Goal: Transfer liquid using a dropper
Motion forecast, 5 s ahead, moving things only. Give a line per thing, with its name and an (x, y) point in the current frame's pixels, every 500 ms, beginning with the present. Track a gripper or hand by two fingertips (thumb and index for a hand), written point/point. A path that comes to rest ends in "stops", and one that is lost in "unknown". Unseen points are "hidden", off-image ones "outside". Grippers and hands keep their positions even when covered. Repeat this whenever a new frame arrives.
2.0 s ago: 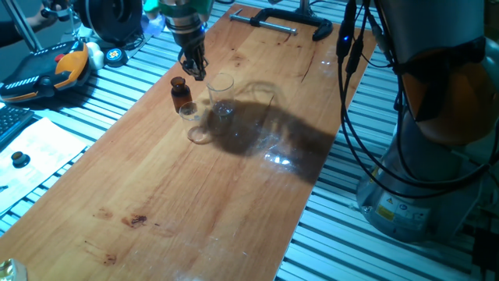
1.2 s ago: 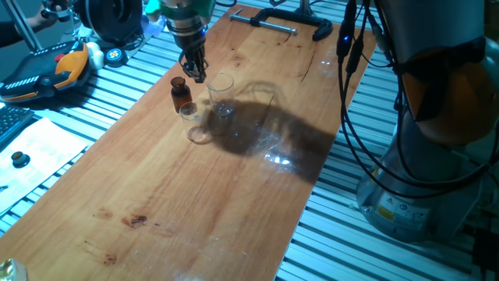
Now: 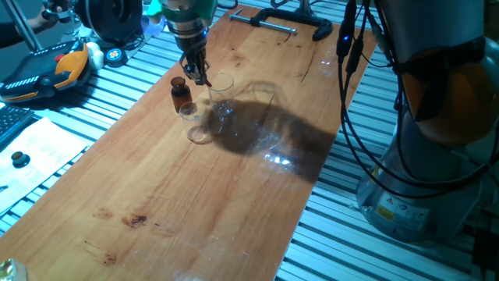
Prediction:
glass dropper with red bulb: (214, 93) (214, 93) (214, 93) (214, 93) (214, 93) (214, 92) (214, 88) (213, 86) (209, 81) (206, 77) (201, 73)
human hand: (57, 15)/(66, 7) (58, 16)/(67, 9) (58, 17)/(68, 10) (59, 18)/(69, 11) (59, 18)/(69, 11) (58, 17)/(68, 9) (55, 15)/(64, 7) (54, 13)/(62, 5) (50, 13)/(58, 6) (46, 13)/(53, 7) (42, 12)/(48, 8)
gripper: (200, 83)/(202, 78) (201, 84)/(202, 78) (202, 85)/(203, 80) (203, 86)/(204, 81) (203, 84)/(204, 83) (203, 82)/(203, 82) (201, 78)/(201, 77) (200, 76)/(200, 75) (200, 75)/(200, 75) (195, 70)/(195, 70) (188, 63)/(188, 62)

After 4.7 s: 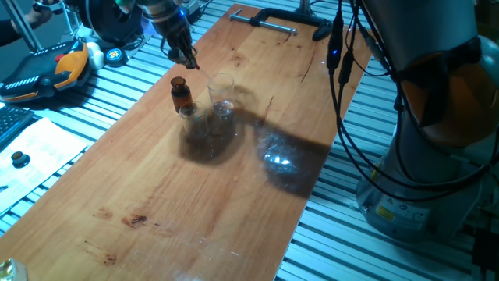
glass dropper with red bulb: (204, 75) (199, 72) (193, 69) (186, 72) (182, 78) (182, 89) (182, 99) (186, 108) (185, 110) (184, 112) (181, 107)
human hand: (44, 12)/(51, 8) (41, 12)/(47, 8) (37, 12)/(43, 8) (33, 13)/(39, 8) (31, 14)/(37, 9) (33, 17)/(40, 10) (34, 20)/(42, 12) (37, 23)/(45, 14) (37, 24)/(45, 15) (36, 24)/(45, 14) (35, 20)/(43, 11)
gripper: (192, 67)/(192, 66) (185, 61)/(185, 61) (180, 60)/(180, 60) (173, 60)/(173, 59) (170, 67)/(170, 66) (169, 77)/(169, 77) (170, 88)/(170, 88) (173, 97)/(173, 96) (172, 101)/(174, 98) (170, 104)/(174, 98) (168, 97)/(172, 91)

